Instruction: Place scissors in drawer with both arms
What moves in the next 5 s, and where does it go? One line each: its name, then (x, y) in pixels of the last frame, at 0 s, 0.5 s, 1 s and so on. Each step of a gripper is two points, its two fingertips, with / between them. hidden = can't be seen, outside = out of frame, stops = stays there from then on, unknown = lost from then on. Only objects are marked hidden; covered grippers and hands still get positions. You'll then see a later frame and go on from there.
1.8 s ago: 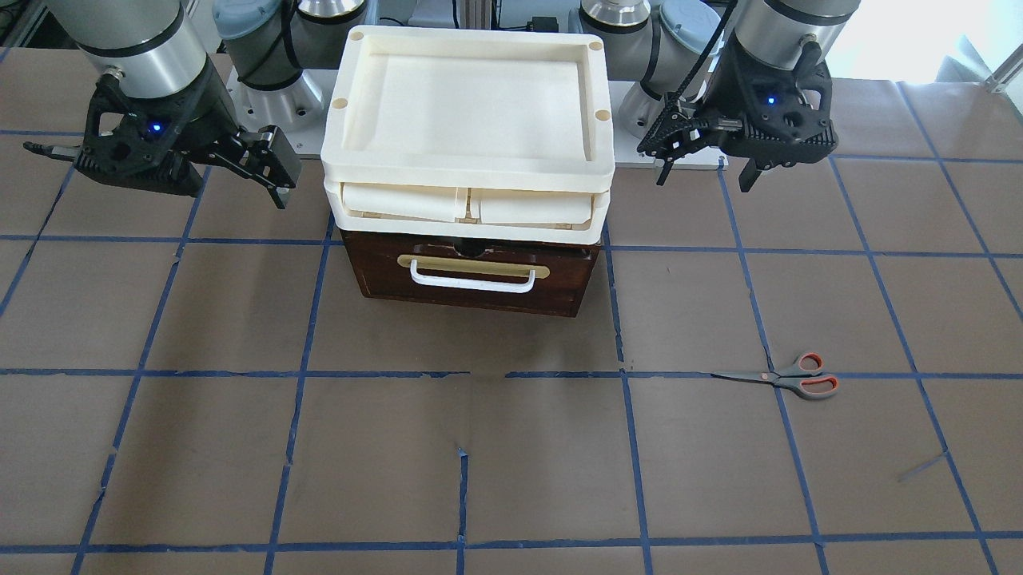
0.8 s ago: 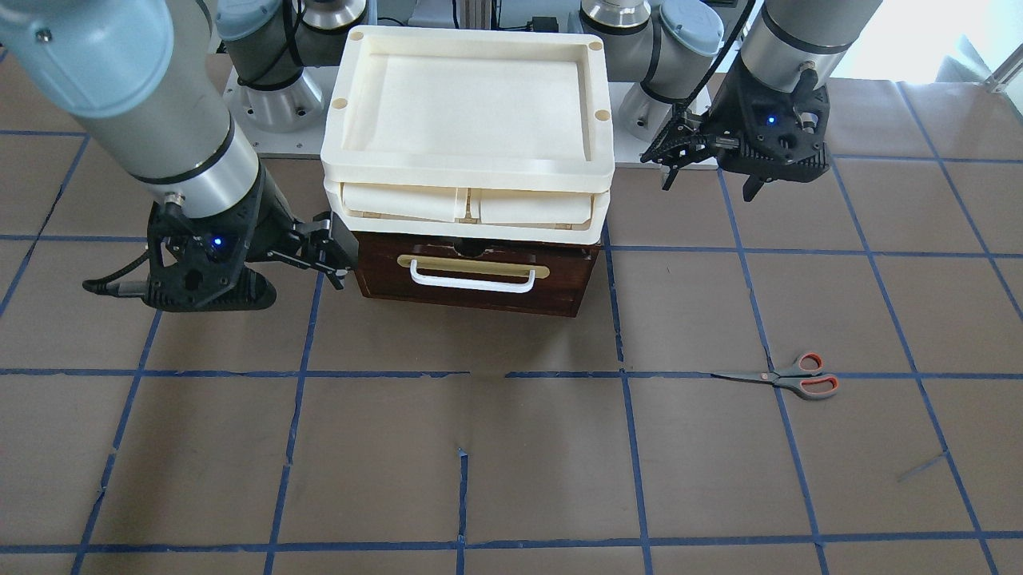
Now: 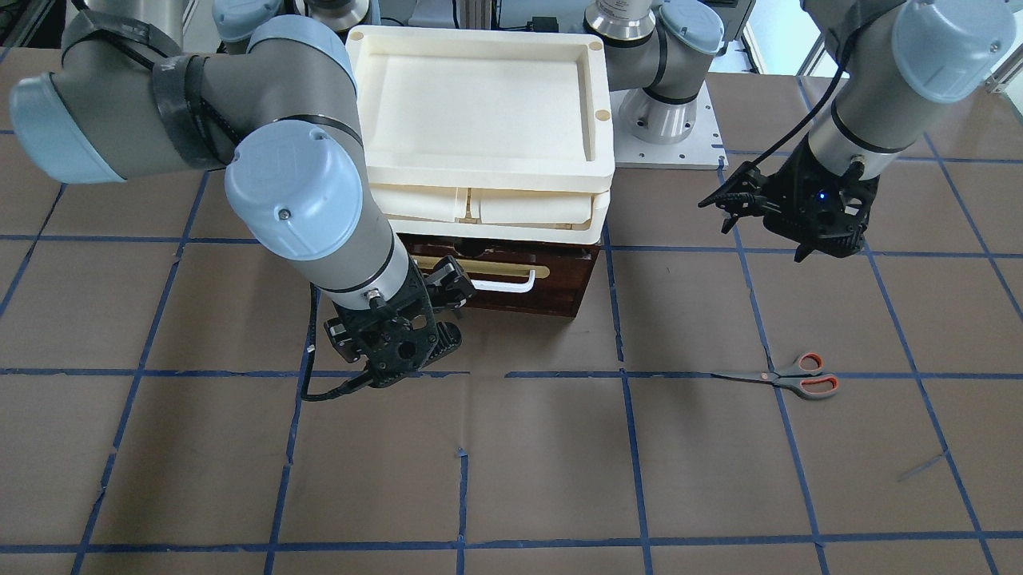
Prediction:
robot's left gripper: (790, 255)/(725, 229) (816, 314)/(759, 276) (817, 345)/(772, 299) (809, 363)/(783, 311) (799, 382)/(782, 331) (793, 390)/(777, 340) (790, 400)/(773, 350) (785, 402)/(769, 357) (781, 396)/(771, 367) (783, 391)/(777, 373) (785, 391)/(778, 373)
robot's right gripper: (453, 314)/(386, 349) (449, 302)/(401, 354) (446, 290)/(411, 348) (449, 274)/(422, 334) (446, 268)/(423, 328) (444, 266)/(423, 325) (444, 268)/(424, 326) (443, 273)/(423, 332) (443, 282)/(422, 342) (446, 300)/(425, 361) (448, 317)/(427, 378)

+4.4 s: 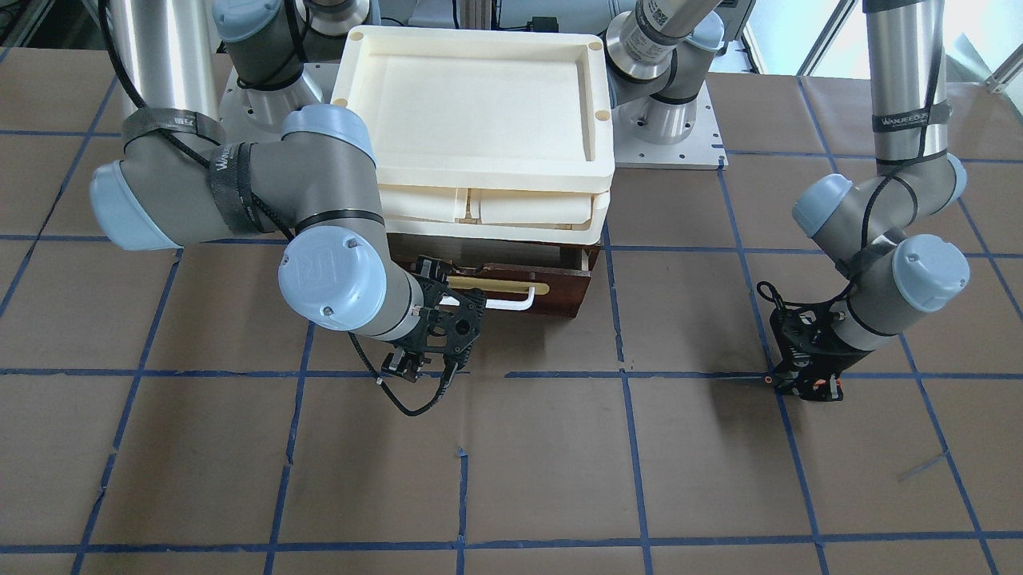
robot's right gripper: (445, 295)/(425, 356) (448, 313)/(426, 375) (448, 324)/(427, 386) (449, 332)/(428, 395) (447, 337)/(424, 400) (448, 351)/(424, 417) (447, 355)/(423, 421) (424, 364)/(395, 432) (382, 346)/(337, 414) (312, 270)/(246, 325) (267, 218)/(193, 264)

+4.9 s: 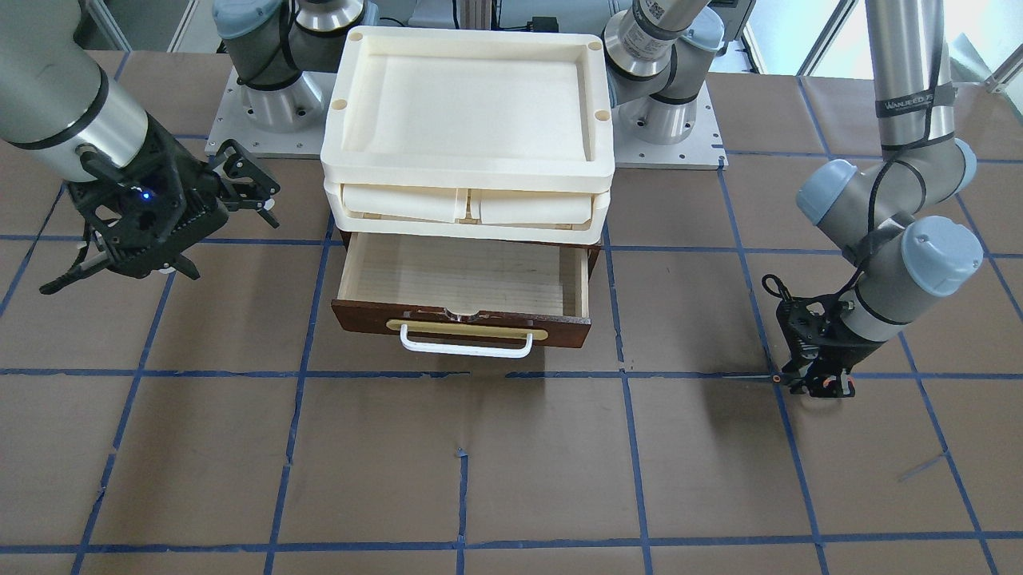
scissors with red and grey handles: (796, 377) (799, 375) (802, 374) (779, 338) (724, 308) (636, 293) (566, 284) (543, 288) (520, 292) (510, 294) (510, 294)
robot's left gripper: (791, 391)/(784, 373) (793, 390)/(785, 372) (795, 388)/(787, 370) (779, 356)/(771, 336) (715, 314)/(708, 293) (617, 295)/(611, 273) (547, 292)/(542, 270) (511, 287)/(506, 265) (496, 287)/(492, 261) (503, 293)/(493, 232) (594, 291)/(568, 231)
robot's right gripper: (273, 225)/(200, 271) (249, 204)/(169, 238) (242, 195)/(157, 221) (244, 185)/(158, 202) (243, 183)/(157, 200) (242, 184)/(155, 201) (243, 184)/(156, 202) (242, 185)/(156, 203) (233, 189)/(145, 191) (230, 191)/(143, 183) (230, 192)/(144, 183)

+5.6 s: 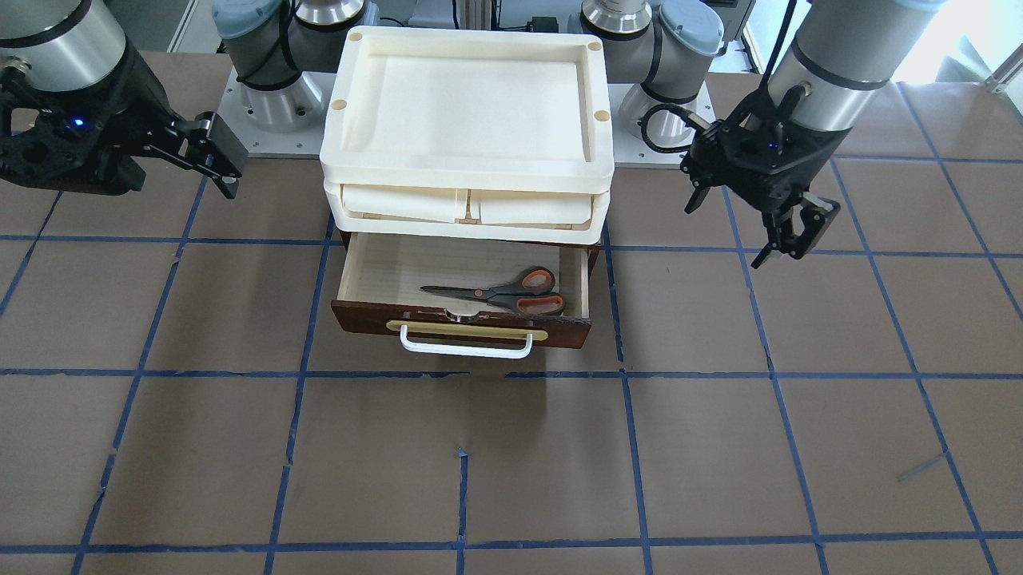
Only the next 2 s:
robot's left gripper: (751, 261)/(691, 212) (755, 208)/(677, 186) (724, 189)/(644, 179) (724, 191)/(644, 185) (741, 196)/(663, 192)

